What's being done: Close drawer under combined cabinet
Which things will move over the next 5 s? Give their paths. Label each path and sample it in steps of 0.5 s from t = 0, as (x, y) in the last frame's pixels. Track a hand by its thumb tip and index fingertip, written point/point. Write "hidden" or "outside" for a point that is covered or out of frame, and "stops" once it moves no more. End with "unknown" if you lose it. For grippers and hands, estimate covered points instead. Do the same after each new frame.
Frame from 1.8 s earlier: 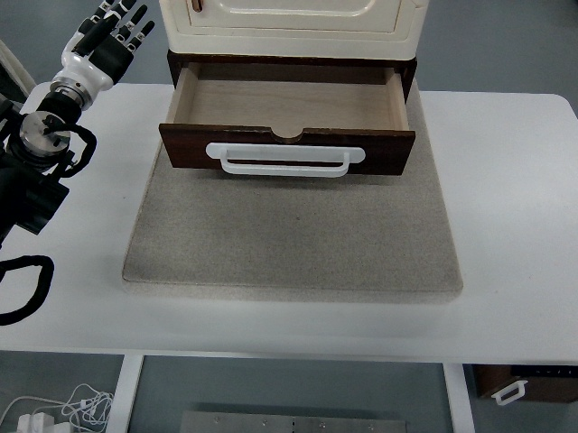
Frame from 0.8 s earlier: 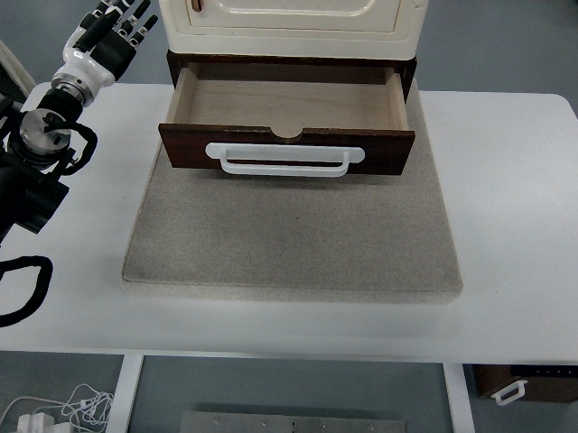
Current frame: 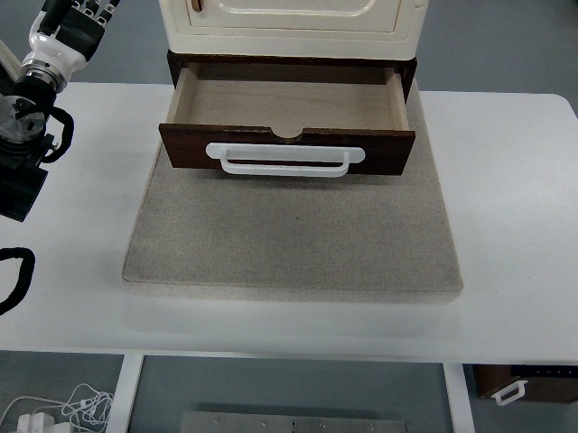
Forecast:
black and white robot hand: (69, 0)/(60, 0) outside outside outside outside (254, 95)/(319, 35) (261, 232)/(337, 151) (260, 288)/(332, 230) (265, 293)/(327, 244) (272, 276)/(327, 228) (278, 255)/(326, 207)

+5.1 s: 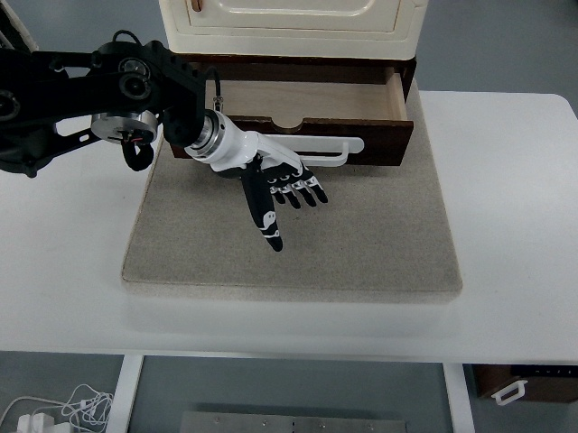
black and white robot hand: (279, 249)/(326, 201) (275, 217)/(316, 169) (268, 192)/(301, 145) (265, 179)/(293, 134) (264, 174)/(291, 130) (275, 179)/(304, 130) (328, 146)/(363, 94) (377, 68)/(411, 10) outside outside outside

